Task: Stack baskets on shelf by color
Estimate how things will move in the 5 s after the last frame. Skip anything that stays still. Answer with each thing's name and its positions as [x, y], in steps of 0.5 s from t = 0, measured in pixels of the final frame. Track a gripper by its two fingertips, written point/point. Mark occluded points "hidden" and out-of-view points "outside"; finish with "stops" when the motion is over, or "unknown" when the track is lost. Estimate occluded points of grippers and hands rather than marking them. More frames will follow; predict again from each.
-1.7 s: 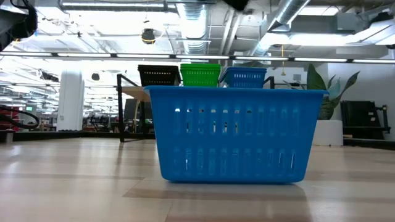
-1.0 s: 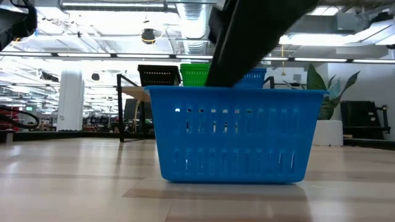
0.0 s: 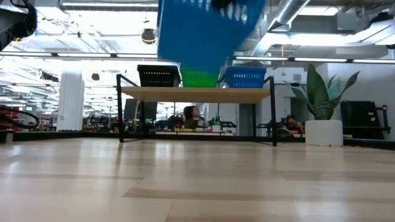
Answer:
blue plastic basket: [209, 26] [219, 37] [230, 47] [239, 56] [241, 57] [242, 58] [242, 60] [242, 66] [243, 75] stops
robot's right gripper: [217, 21]/[217, 21] outside [239, 36]/[239, 36] [241, 61]/[241, 61] [241, 60]/[241, 60] [245, 63]/[245, 63] [245, 63]/[244, 63] [244, 62]/[242, 63] [239, 50]/[238, 52] [252, 22]/[250, 27] outside

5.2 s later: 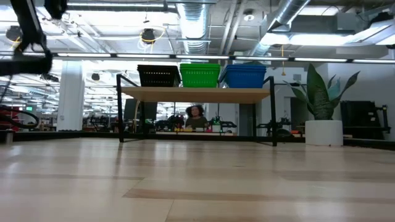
robot's left gripper: outside [78, 25]/[72, 8] outside outside outside outside [42, 5]/outside [69, 25]/[44, 12] [84, 35]/[65, 23] [106, 56]/[100, 47] [106, 57]/[101, 46]
robot's right gripper: outside outside/[306, 8] outside/[302, 16] outside/[309, 9] [326, 7]/[309, 25] [308, 37]/[299, 49] [303, 21]/[296, 33] [304, 60]/[300, 69] stops

